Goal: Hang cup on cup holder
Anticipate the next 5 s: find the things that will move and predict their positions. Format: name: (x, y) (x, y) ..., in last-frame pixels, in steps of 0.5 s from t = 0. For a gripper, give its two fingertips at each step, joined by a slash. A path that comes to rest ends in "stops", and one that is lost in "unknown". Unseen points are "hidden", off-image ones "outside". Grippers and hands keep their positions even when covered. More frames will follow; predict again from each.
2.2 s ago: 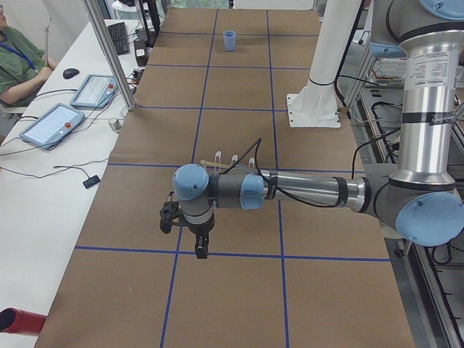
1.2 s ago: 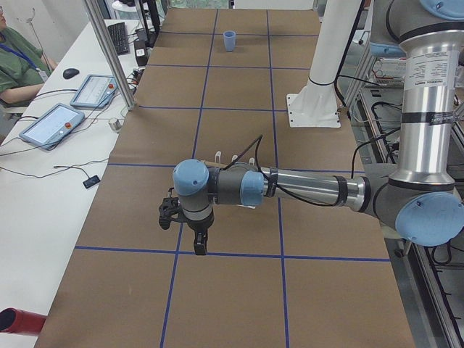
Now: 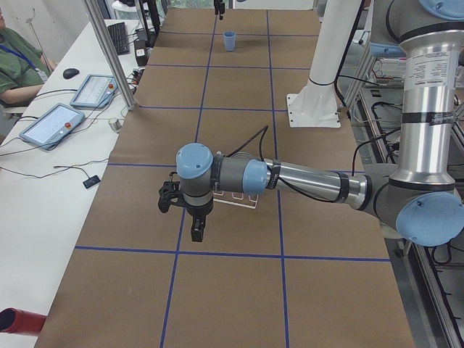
light blue cup: (229, 41) (229, 41) (229, 41) (229, 41) (229, 41) (225, 37) (224, 36) (224, 35) (230, 31) (240, 26) (245, 23)
robot's left gripper: (200, 237)/(204, 212) (199, 236)/(204, 211) (199, 236)/(204, 211) (199, 236)/(204, 211) (198, 234)/(203, 209) (194, 224)/(201, 200) (185, 202)/(192, 179) (182, 162)/(186, 139) (193, 108)/(192, 84) (210, 69)/(207, 46) (231, 46)/(227, 24)
robot's right gripper: (223, 21)/(219, 17) (227, 28)/(222, 24) (229, 33)/(225, 29) (230, 36)/(226, 33) (228, 34)/(227, 34) (221, 28)/(221, 28) (217, 28)/(217, 28) (221, 30)/(221, 31) (229, 30)/(228, 31) (238, 30)/(238, 30) (248, 29)/(248, 30)

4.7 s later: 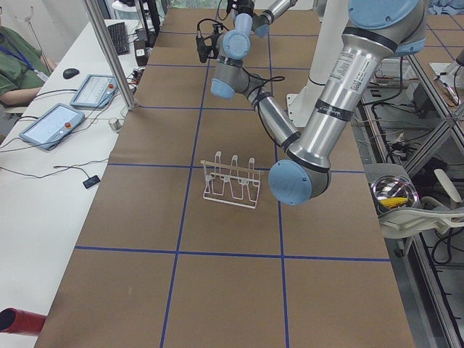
light blue cup: (243, 25) (246, 22) (250, 20) (253, 17) (253, 17) (253, 17) (253, 17) (254, 17) (254, 17) (252, 18) (241, 29)
robot's left gripper: (218, 58)/(215, 35) (234, 43)/(230, 21) (240, 40)/(235, 18) (245, 38)/(239, 18) (249, 37)/(244, 17) (253, 36)/(247, 16) (256, 35)/(249, 15) (256, 34)/(250, 17) (256, 32)/(252, 17) (252, 32)/(249, 16) (239, 40)/(237, 24)
robot's right gripper: (242, 30)/(242, 31) (250, 28)/(249, 28) (251, 25)/(250, 26) (251, 25)/(251, 26) (250, 26)/(250, 27) (250, 27)/(250, 28) (250, 27)/(250, 27) (251, 25)/(250, 28) (254, 16)/(250, 34) (249, 15)/(245, 33) (225, 15)/(221, 28)

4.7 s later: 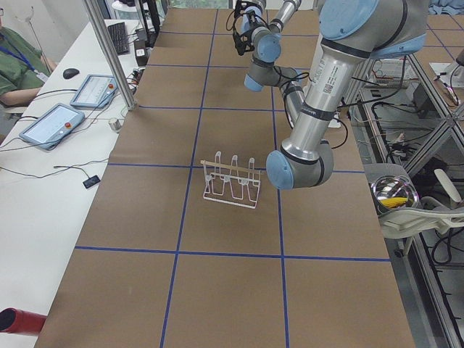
light blue cup: (252, 18) (236, 34) (220, 50) (209, 69) (213, 93) (216, 117) (218, 131) (217, 136) (217, 140) (218, 145) (219, 149)
robot's left gripper: (248, 33)/(245, 17) (234, 45)/(233, 28) (215, 59)/(215, 43) (208, 71)/(210, 57) (207, 93)/(212, 82) (214, 121)/(220, 113) (217, 133)/(223, 125) (216, 136)/(221, 128) (213, 139)/(218, 131) (213, 142)/(218, 134) (214, 148)/(219, 139)
robot's right gripper: (243, 15)/(239, 32) (217, 15)/(214, 26) (203, 20)/(202, 22) (198, 18)/(198, 12) (209, 20)/(208, 11) (217, 18)/(216, 10) stops

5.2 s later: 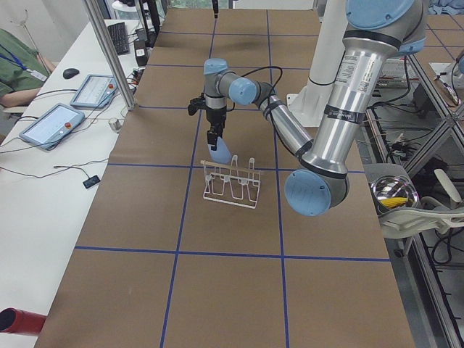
light blue cup: (220, 151) (220, 158) (221, 164) stops
robot's left gripper: (215, 150)/(220, 141) (215, 153)/(221, 143) (208, 150)/(215, 136) (198, 148)/(205, 134) (184, 180)/(196, 162) (182, 227)/(193, 206) (192, 249)/(200, 224) (194, 252)/(201, 227) stops
robot's right gripper: (217, 18)/(216, 11) (217, 18)/(216, 11) (217, 17)/(216, 11) (219, 16)/(218, 10) (221, 14)/(221, 8) (223, 10)/(225, 4) (226, 9)/(228, 2) (227, 8)/(229, 1) stops

